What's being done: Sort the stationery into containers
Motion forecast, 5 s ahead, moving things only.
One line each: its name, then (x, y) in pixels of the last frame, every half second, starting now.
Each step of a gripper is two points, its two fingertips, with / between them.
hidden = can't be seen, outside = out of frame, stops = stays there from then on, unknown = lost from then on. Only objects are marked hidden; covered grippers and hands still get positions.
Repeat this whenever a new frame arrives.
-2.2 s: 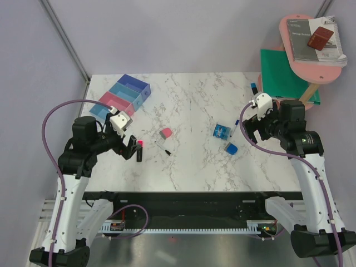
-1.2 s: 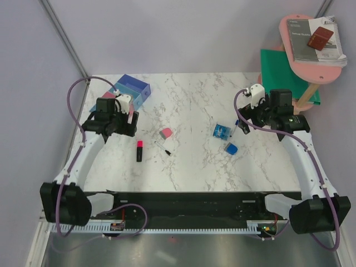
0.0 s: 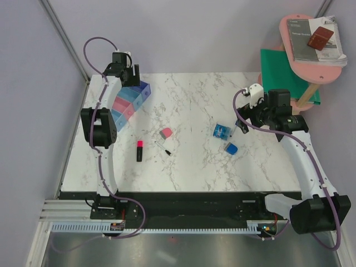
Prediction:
four-compartment organizer tray: (121, 102) (122, 102) (137, 104) (155, 105) (164, 105) (167, 104) (169, 104) (172, 104) (174, 104) stops
robot's left gripper: (124, 85)/(138, 84) (129, 91)/(142, 91) (146, 94)/(157, 96) (168, 104)/(177, 108) (185, 104)/(194, 110) (189, 103)/(198, 108) (188, 102)/(199, 107) (176, 86)/(188, 91) (154, 84)/(166, 88) (139, 86)/(152, 90) (134, 85)/(147, 88)
robot's right gripper: (237, 124)/(254, 113) (237, 124)/(254, 114) (238, 126)/(254, 116) (238, 128)/(254, 117) (238, 129)/(255, 119) (237, 127)/(253, 117) (234, 123)/(250, 115) (233, 112)/(249, 104) (236, 101)/(250, 93) (238, 96)/(253, 90) (243, 92)/(258, 87)

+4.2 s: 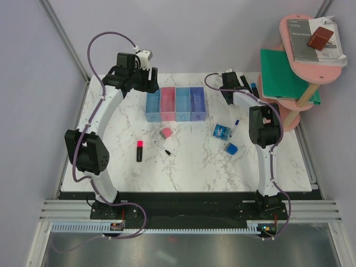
robot's left gripper: (145, 84)/(158, 88) (135, 85)/(148, 88) (132, 85)/(146, 88) (131, 83)/(145, 87) (131, 82)/(145, 86) (130, 81)/(144, 85) (129, 82)/(143, 86) (126, 85)/(140, 89) (125, 90)/(139, 93) stops
robot's right gripper: (237, 99)/(251, 92) (242, 94)/(257, 88) (243, 92)/(259, 87) (242, 93)/(258, 88) (243, 93)/(258, 89) (241, 94)/(256, 88) (236, 95)/(250, 86) (246, 90)/(257, 80) (256, 83)/(265, 73) (265, 83)/(270, 78) (265, 82)/(265, 82)

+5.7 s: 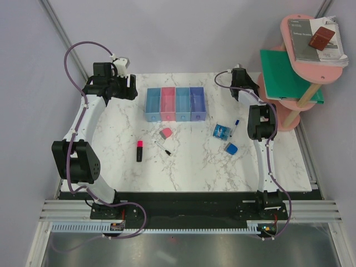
black highlighter with blue cap: (255, 92) (255, 91) hidden hidden hidden hidden (213, 102) (213, 99) stops
robot's left gripper: (123, 91)/(137, 94) (123, 91)/(137, 94) (123, 91)/(137, 94) (123, 91)/(137, 94) (121, 90)/(135, 93) (120, 96)/(134, 99) (117, 95)/(132, 98) (116, 95)/(131, 98) (116, 95)/(131, 99) (116, 96)/(131, 100) (116, 99)/(131, 103)
robot's right gripper: (258, 86)/(258, 86) (257, 90)/(257, 90) (255, 91)/(255, 91) (239, 94)/(239, 94) (228, 97)/(228, 97) (220, 101)/(225, 97) (216, 106)/(228, 99) (213, 103)/(226, 100) (208, 100)/(221, 99) (211, 99)/(220, 98) (214, 98)/(218, 98)

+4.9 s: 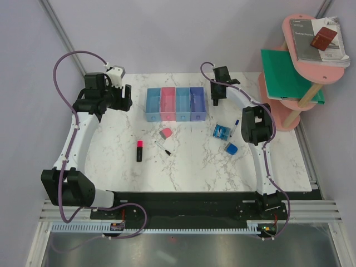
black highlighter with blue cap: (215, 97) (215, 99) (216, 101) (211, 96) (201, 98) (196, 100) (194, 102) (194, 103) stops
black highlighter with pink cap: (140, 151) (140, 151) (140, 151) (140, 151) (140, 151) (139, 151) (138, 151) (137, 150) (152, 127) (173, 102) (189, 96)
robot's left gripper: (116, 99)/(131, 103) (115, 99)/(130, 104) (115, 114)/(129, 118) (118, 136)/(131, 139) (127, 147)/(139, 150) (130, 151)/(142, 154) (132, 150)/(141, 152) (135, 150)/(140, 151) (149, 136)/(153, 137) (172, 102)/(175, 102) (189, 96)/(191, 96)
robot's right gripper: (213, 98)/(219, 98) (214, 101)/(218, 100) (215, 102)/(219, 102) (206, 95)/(210, 95) (195, 97)/(199, 96) (194, 103)/(198, 102) (192, 104)/(200, 102) (194, 102)/(203, 99) (214, 91)/(228, 88) (211, 110)/(225, 104) (217, 117)/(231, 110)

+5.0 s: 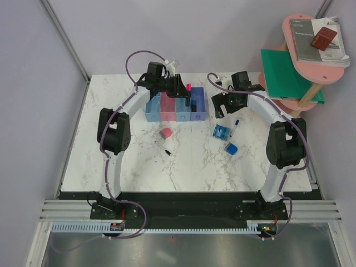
four-compartment organizer tray: (175, 104) (175, 104) (175, 104) (175, 104) (175, 104) (175, 104) (178, 105) (185, 106) (188, 106) stops
black highlighter with blue cap: (194, 106) (194, 106) (194, 106) (194, 106) (194, 106) (194, 106) (196, 106) (203, 107) stops
black highlighter with pink cap: (188, 95) (198, 100) (200, 106) (200, 107) (200, 107) (200, 107) (203, 107) (209, 107) (211, 105) stops
robot's left gripper: (188, 97)/(191, 96) (198, 101)/(200, 100) (196, 102)/(201, 101) (188, 98)/(195, 98) (167, 88)/(176, 89) (172, 100)/(180, 101) (178, 105)/(186, 106) (185, 108)/(193, 110) (187, 109)/(195, 111) (181, 103)/(190, 107) (154, 98)/(165, 102)
robot's right gripper: (217, 117)/(231, 110) (222, 121)/(237, 114) (223, 120)/(238, 113) (223, 119)/(237, 112) (221, 117)/(236, 110) (222, 118)/(237, 110) (222, 119)/(237, 112) (223, 121)/(237, 114) (224, 122)/(238, 115) (224, 128)/(239, 121) (220, 102)/(235, 95)

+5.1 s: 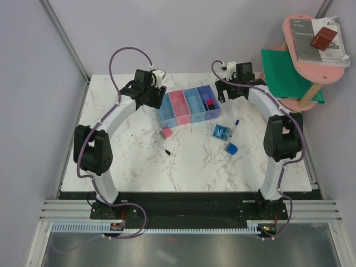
black highlighter with pink cap: (211, 105) (210, 105) (210, 106) (210, 107) (211, 108) (214, 109) stops
robot's left gripper: (150, 100)/(161, 104) (145, 104)/(155, 108) (145, 107)/(155, 110) (145, 106)/(155, 110) (146, 105)/(155, 108) (150, 103)/(159, 107) (151, 103)/(161, 107) (148, 108)/(157, 112) (145, 108)/(155, 112) (143, 108)/(153, 114) (143, 110)/(153, 116)
robot's right gripper: (219, 99)/(234, 93) (217, 100)/(232, 94) (218, 108)/(233, 102) (218, 109)/(233, 103) (219, 114)/(234, 108) (223, 113)/(238, 106) (224, 112)/(240, 105) (226, 114)/(242, 106) (225, 139)/(234, 126) (223, 147)/(230, 134) (221, 147)/(229, 134)

